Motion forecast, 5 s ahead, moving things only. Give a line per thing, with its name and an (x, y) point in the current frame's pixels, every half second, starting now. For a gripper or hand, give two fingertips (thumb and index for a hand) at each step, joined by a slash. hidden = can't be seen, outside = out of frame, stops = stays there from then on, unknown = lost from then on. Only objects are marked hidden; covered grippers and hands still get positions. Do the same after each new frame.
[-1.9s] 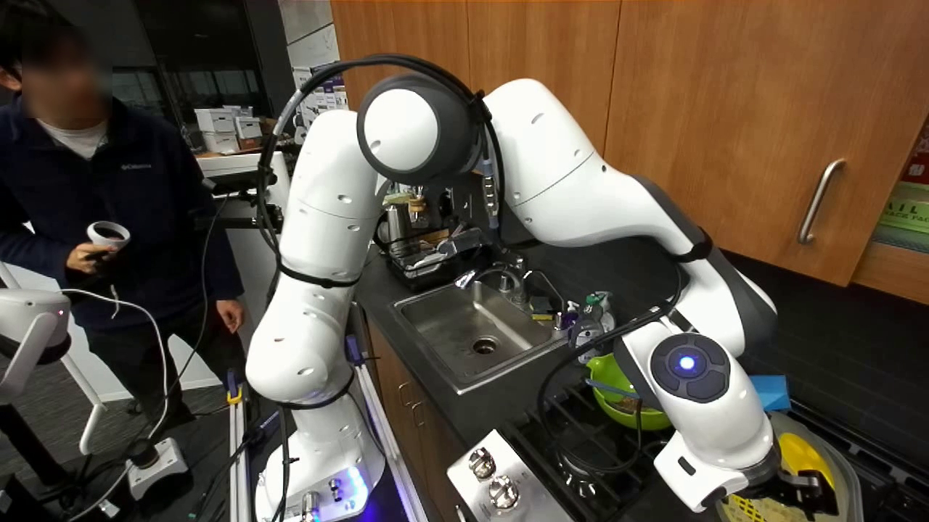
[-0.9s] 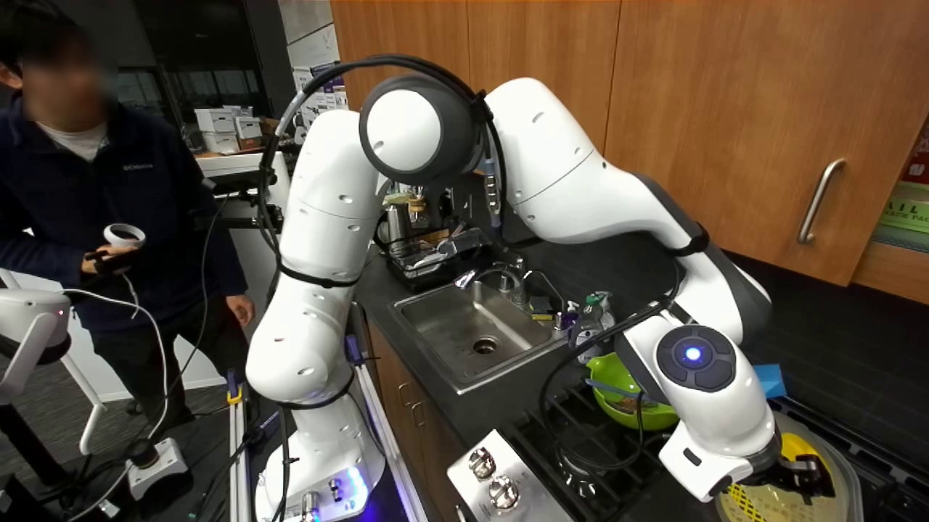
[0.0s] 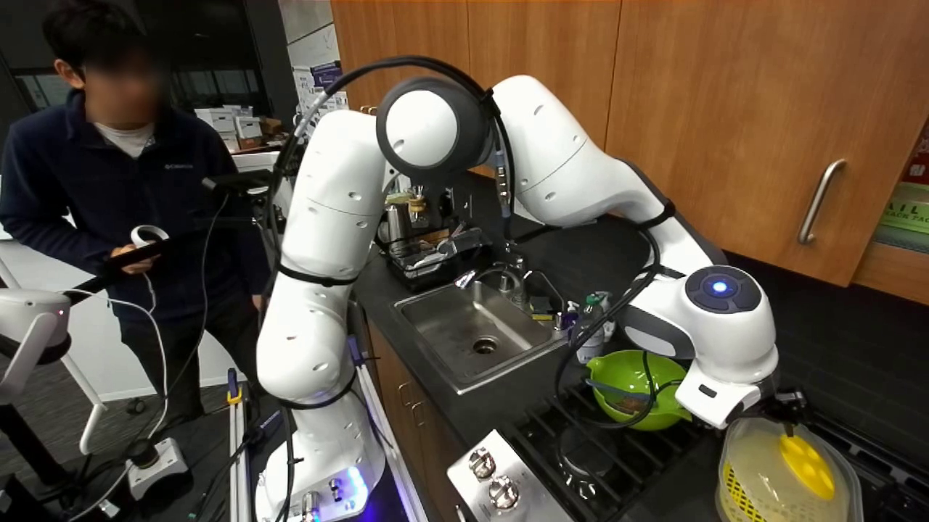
clear lid with yellow handle: (790, 481) (790, 481) (790, 481) (790, 481) (792, 481) (800, 480) (806, 477) (812, 477) (821, 481) (824, 486) (811, 485)
white VR controller: (147, 244) (136, 248) (136, 252) (136, 256) (135, 260) (135, 259) (130, 254) (124, 244) (120, 233) (119, 225) (122, 221)
hand on the left: (136, 246)/(155, 257) (123, 251)/(142, 263) (126, 254)/(144, 265) (131, 257)/(148, 266) (131, 262)/(147, 271) (130, 262)/(146, 271) (125, 259)/(144, 266) (113, 247)/(128, 253) (112, 235)/(128, 241) (111, 226)/(126, 232) (113, 221)/(128, 227)
gripper: (719, 431)/(785, 430) (726, 453)/(797, 458) (725, 463)/(797, 471) (723, 466)/(794, 475) (732, 471)/(803, 480) (746, 467)/(811, 474) (756, 464)/(816, 470) (767, 462)/(823, 467) (779, 465)/(828, 469) (794, 475)/(832, 478) (807, 473)/(838, 475)

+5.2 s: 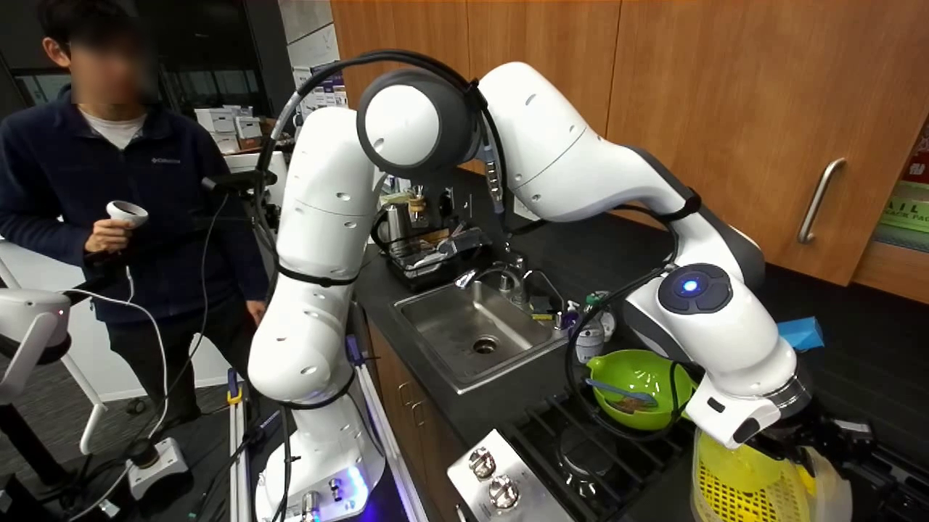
clear lid with yellow handle: (803, 484) (779, 482) (776, 482) (800, 487) (858, 501) (896, 515) hidden hidden hidden hidden hidden
white VR controller: (123, 220) (124, 220) (120, 219) (116, 216) (110, 213) (92, 217) (84, 230) (85, 241) stops
hand on the left: (115, 220)/(129, 226) (115, 220)/(131, 226) (111, 217)/(124, 223) (105, 211)/(118, 219) (98, 205)/(109, 215) (78, 210)/(90, 220) (67, 224)/(80, 234) (67, 236)/(81, 245) (67, 242)/(81, 254) (74, 241)/(84, 259) (73, 236)/(83, 253)
gripper: (816, 470)/(842, 472) (835, 470)/(851, 470) (839, 469)/(849, 470) (862, 477)/(873, 477) (917, 489)/outside outside outside outside outside outside outside

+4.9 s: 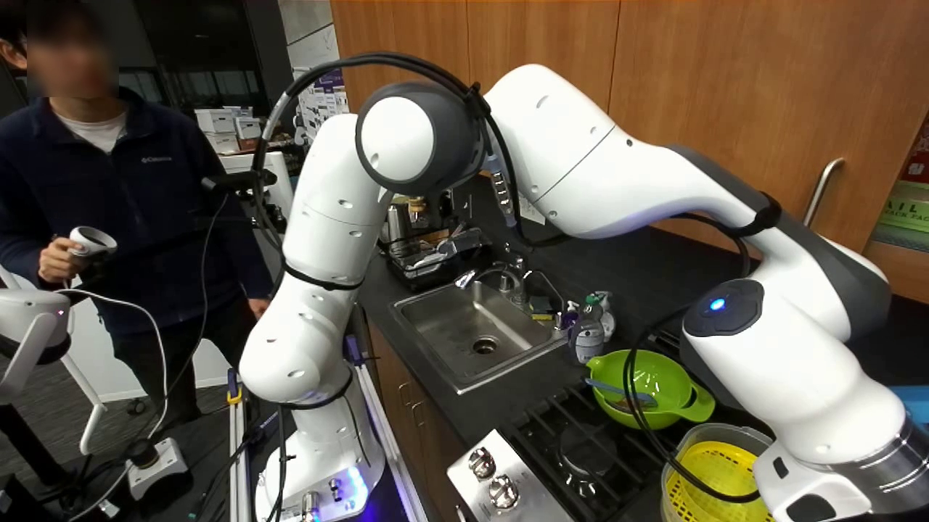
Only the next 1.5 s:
white VR controller: (89, 248) (93, 210) (42, 200) (32, 172)
hand on the left: (71, 241)/(81, 258) (85, 207)/(98, 217) (36, 204)/(54, 211) (31, 174)/(61, 178)
hand on the right: (258, 316)/(266, 323) (258, 316)/(266, 323) (253, 319)/(262, 326) (229, 333)/(239, 330)
gripper: outside outside (927, 497)/outside (786, 481)/(895, 494)

